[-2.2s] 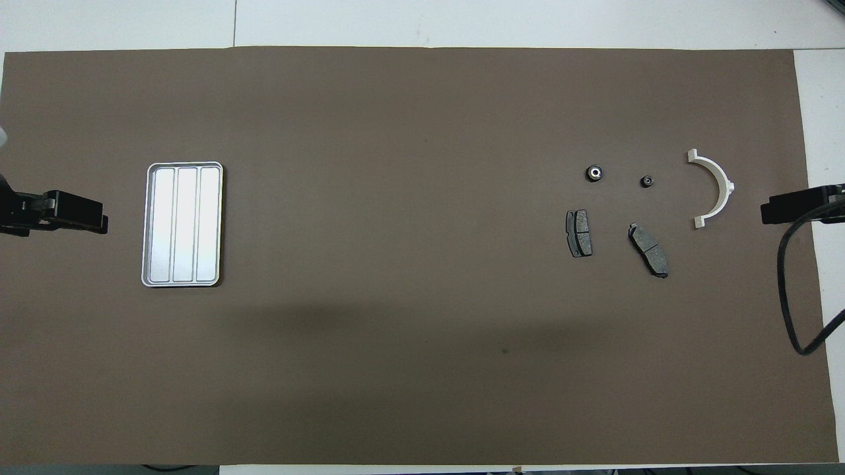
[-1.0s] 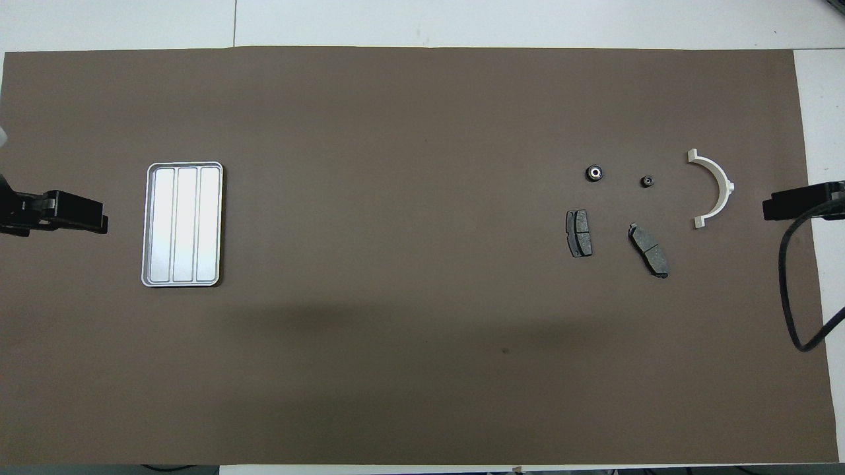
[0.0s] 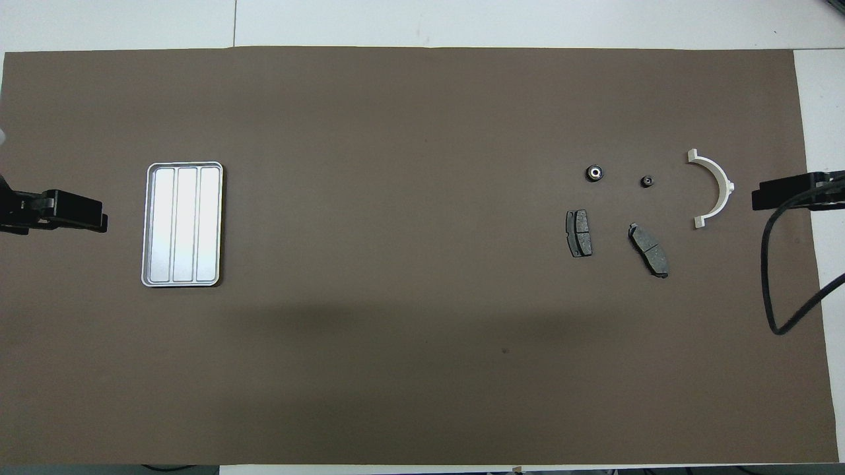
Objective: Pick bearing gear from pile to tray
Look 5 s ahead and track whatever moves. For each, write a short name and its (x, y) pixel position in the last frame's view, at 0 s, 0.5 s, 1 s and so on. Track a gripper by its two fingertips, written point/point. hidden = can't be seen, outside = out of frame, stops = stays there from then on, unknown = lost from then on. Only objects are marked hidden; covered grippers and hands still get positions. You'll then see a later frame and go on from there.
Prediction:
robot's left gripper: (99, 223)/(24, 226) (98, 221)/(23, 224) (102, 208)/(30, 213) (102, 219)/(31, 223) (124, 250)/(53, 252) (143, 247)/(75, 247) (157, 243)/(90, 241) (164, 245)/(98, 242) stops
robot's right gripper: (841, 200)/(762, 203) (787, 191)/(716, 186) (703, 179)/(644, 169) (651, 178)/(600, 164) (632, 183)/(586, 170) (618, 186)/(575, 171) (615, 179)/(573, 164) (611, 176)/(577, 162) (604, 175)/(579, 163) stops

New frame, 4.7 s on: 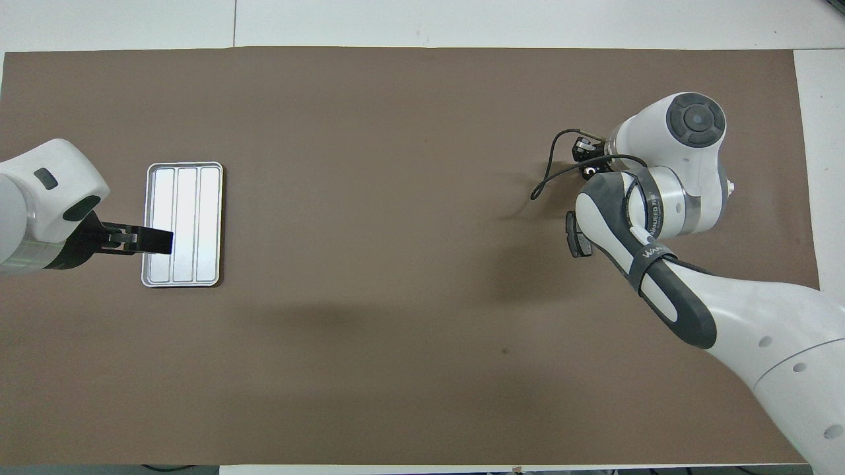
larger black bearing gear: (594, 173) (591, 166) (561, 165) (532, 164) (498, 166) hidden hidden hidden hidden hidden hidden
robot's right gripper: (598, 173)/(582, 166) (602, 173)/(586, 165) (633, 151)/(613, 144) (618, 130)/(596, 122) (521, 162)/(498, 150) (444, 209)/(422, 196) (417, 238)/(396, 227) (409, 255)/(391, 246) (391, 270)/(374, 261) stops

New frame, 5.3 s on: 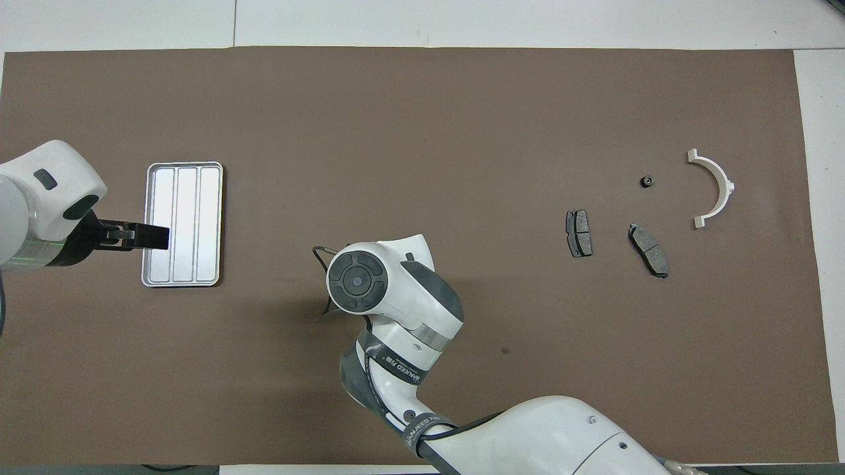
robot's left gripper: (162, 239)/(96, 237) (167, 239)/(102, 237) (174, 238)/(110, 236) (287, 238)/(229, 244) (365, 242)/(314, 252) (385, 242)/(338, 251) (394, 252)/(348, 260) (410, 264)/(365, 271) (406, 267)/(361, 275) (402, 268)/(365, 274) (391, 267)/(375, 270)
robot's right gripper: (391, 268)/(376, 260) (403, 270)/(368, 251) (435, 232)/(392, 207) (512, 186)/(461, 171) (603, 149)/(549, 143) (659, 142)/(605, 139) (688, 156)/(636, 153) (690, 167)/(641, 162) (681, 179)/(635, 168) (673, 187)/(629, 176) (668, 193)/(628, 183)

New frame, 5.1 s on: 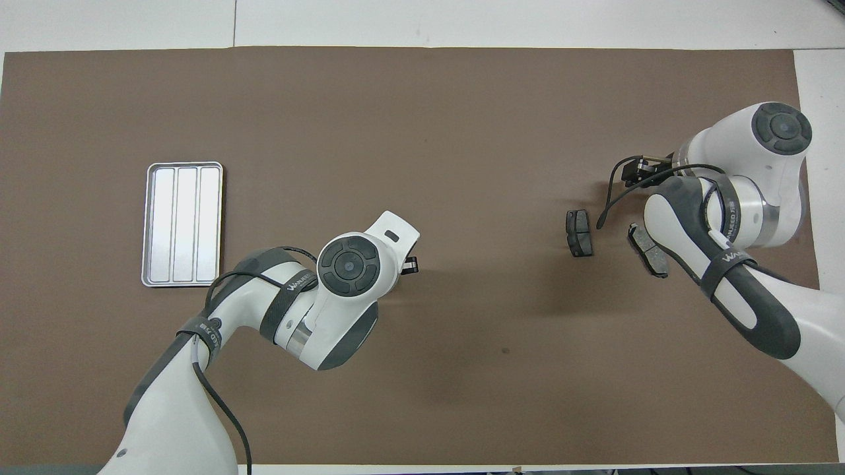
larger black bearing gear: hidden hidden hidden hidden (166, 247) (167, 248) (171, 247) (177, 248) (182, 250) stops
robot's left gripper: (389, 263)/(372, 266) (277, 226)/(257, 227) (143, 230)/(123, 227) (170, 248)/(152, 244) (175, 254)/(157, 251) (172, 255)/(155, 251) (177, 252)/(160, 248) (185, 254)/(168, 250) (190, 256)/(172, 252) (199, 257)/(158, 249) (192, 244)/(150, 236)
robot's right gripper: (669, 193)/(628, 183) (670, 193)/(631, 183) (666, 189)/(634, 181) (655, 184)/(640, 180) (653, 183)/(642, 180) (664, 177)/(652, 174) (690, 164)/(675, 162) (665, 169)/(648, 167) (547, 208)/(532, 202) (478, 251)/(464, 244) (439, 274)/(427, 268)

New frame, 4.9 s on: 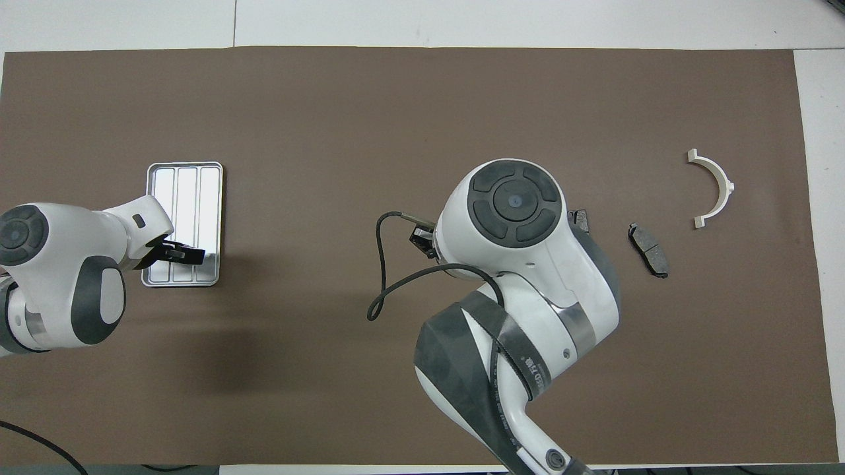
robot's left gripper: (193, 248)/(152, 239) (198, 236)/(153, 231) (221, 229)/(173, 227) (232, 229)/(184, 228) (234, 230)/(186, 228) (247, 231)/(199, 231) (332, 248)/(284, 252) (388, 274)/(339, 281) (421, 273)/(374, 282) (433, 272)/(388, 280) (437, 277)/(392, 285)
robot's right gripper: (449, 268)/(436, 261) (433, 280)/(421, 274) (433, 282)/(422, 277) (424, 285)/(413, 280) (427, 287)/(410, 277) (457, 263)/(416, 236) (507, 229)/(459, 202) (604, 195)/(545, 178) (684, 172)/(622, 167) (701, 171)/(637, 167) (697, 171)/(634, 168)

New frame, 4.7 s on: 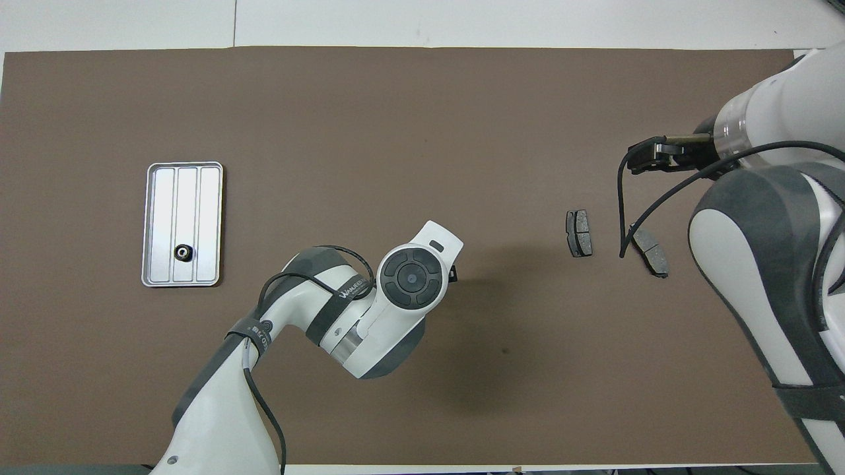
robot's left gripper: (436, 275)/(391, 283) (434, 279)/(390, 286) (435, 281)/(392, 289) (426, 283)/(405, 287) (404, 264)/(392, 266) (259, 224)/(245, 225) (162, 211)/(149, 210) (182, 207)/(170, 206) stops
robot's right gripper: (700, 171)/(637, 167) (699, 170)/(635, 168) (722, 167)/(658, 167) (725, 166)/(660, 166) (747, 177)/(678, 180) (760, 181)/(689, 182) (763, 214)/(692, 215) stops

